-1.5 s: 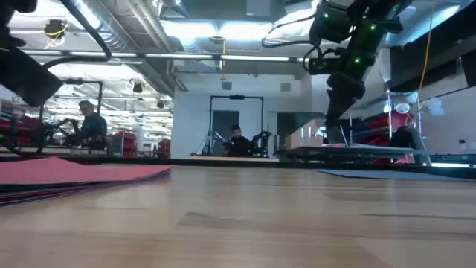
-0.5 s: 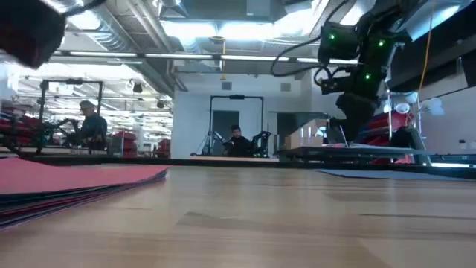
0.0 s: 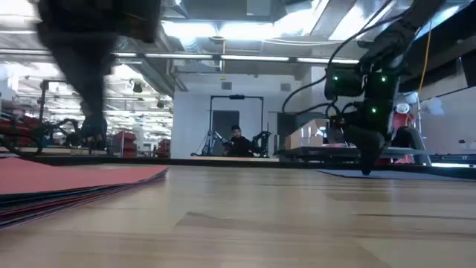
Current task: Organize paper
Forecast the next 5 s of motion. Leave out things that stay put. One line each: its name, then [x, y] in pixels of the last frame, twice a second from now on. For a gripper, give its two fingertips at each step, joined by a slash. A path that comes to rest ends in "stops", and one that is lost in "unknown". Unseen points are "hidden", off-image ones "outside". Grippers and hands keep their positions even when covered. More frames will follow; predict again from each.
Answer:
blue paper sheet: [388, 174] [368, 174] [348, 174] [348, 174] [340, 174] [301, 173] [260, 172] [238, 172] [219, 171] [211, 171] [175, 170]
left gripper: [94, 136]/[100, 136] [174, 133]/[178, 132] [254, 131]/[257, 129] [287, 148]/[290, 146] [299, 165]/[302, 163] [264, 166]/[267, 165] [244, 158]/[248, 156] [232, 168]/[236, 167] [219, 172]/[223, 171] [223, 171]/[227, 171] [188, 169]/[192, 169]
right gripper: [364, 174]/[368, 174] [334, 157]/[338, 158] [304, 140]/[307, 141] [322, 124]/[325, 126] [334, 116]/[337, 117] [337, 118]/[340, 120] stops

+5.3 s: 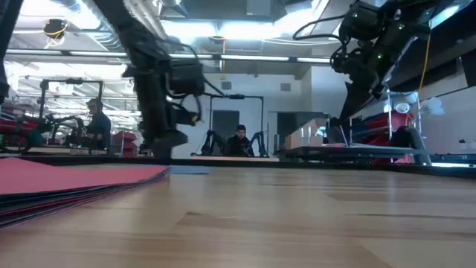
blue paper sheet: [153, 169] [120, 167] [117, 167] [114, 167] stops
left gripper: [164, 167]/[167, 167] [137, 167]/[141, 167] [132, 167]/[136, 167] [126, 167]/[130, 167] [121, 167]/[125, 167] [126, 159]/[130, 159] [131, 151]/[135, 150] [135, 142]/[140, 141] [141, 162]/[148, 161] [132, 173]/[144, 171] [144, 168]/[149, 168]

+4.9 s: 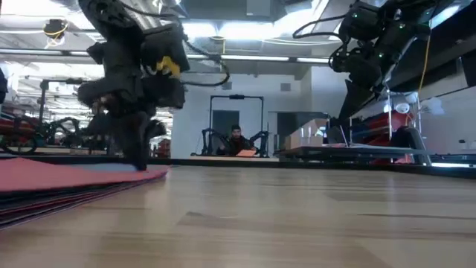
red paper sheet: [57, 176] [62, 177] [65, 178] [80, 179] [86, 179] [107, 182] [141, 185] [155, 187] [156, 188] [173, 189] [214, 186]
left gripper: [141, 171]/[145, 170] [160, 157]/[165, 157] [171, 171]/[176, 171] [209, 160]/[213, 159] [200, 152]/[204, 150] [203, 153]/[207, 151] [235, 159]/[239, 157] [220, 158]/[224, 157] [192, 167]/[197, 166] [194, 178]/[199, 178] [219, 177]/[224, 176]

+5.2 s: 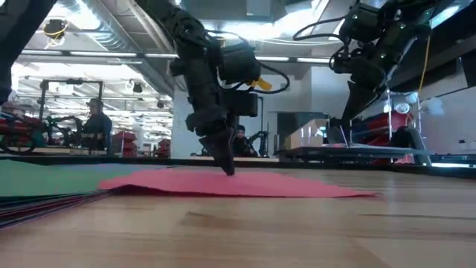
red paper sheet: [231, 183] [268, 180] [278, 180] [278, 180] [288, 179] [297, 179] [312, 178] [345, 177] [363, 176] stops
left gripper: [228, 176]/[233, 175] [259, 174]/[263, 173] [263, 144]/[267, 143] [259, 117]/[262, 113] [246, 115]/[249, 111] [233, 113]/[235, 109] [223, 111]/[225, 108] [223, 111]/[225, 108] [223, 111]/[225, 108] [223, 111]/[225, 108] [214, 129]/[215, 126]
right gripper: [341, 121]/[344, 122] [341, 121]/[344, 122] [338, 118]/[342, 119] [315, 96]/[318, 98] [319, 125]/[323, 126] [324, 153]/[328, 154] [334, 176]/[339, 176] [364, 176]/[369, 176] [370, 170]/[374, 170] [346, 152]/[350, 152] [333, 160]/[338, 160]

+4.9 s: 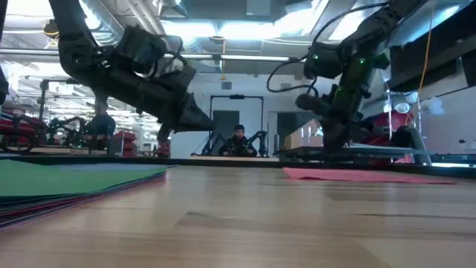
red paper sheet: [363, 176] [363, 176] [370, 176] [388, 176] [389, 176] stops
right gripper: [326, 157]/[331, 157] [360, 174]/[364, 174] [370, 176]/[375, 176] [392, 176]/[396, 176] [396, 176]/[401, 176] [400, 177]/[405, 177] [404, 178]/[409, 178] [404, 177]/[409, 177] [404, 177]/[410, 177] [405, 176]/[410, 176] [400, 171]/[404, 171]

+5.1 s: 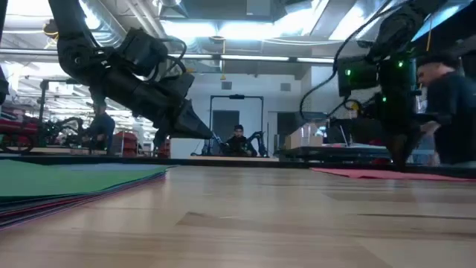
left gripper: [212, 138]/[213, 135] [210, 140]/[212, 137] [202, 145]/[204, 142] [193, 151]/[195, 148] [184, 157]/[186, 154] stops
right gripper: [398, 169]/[402, 169] [341, 149]/[347, 149] [282, 148]/[290, 151] [222, 151]/[232, 159] [162, 154]/[174, 166] [167, 160]/[176, 173] [171, 170]/[173, 176] [164, 163]/[176, 176] [160, 155]/[176, 169] [159, 155]/[175, 169] [163, 160]/[174, 176]

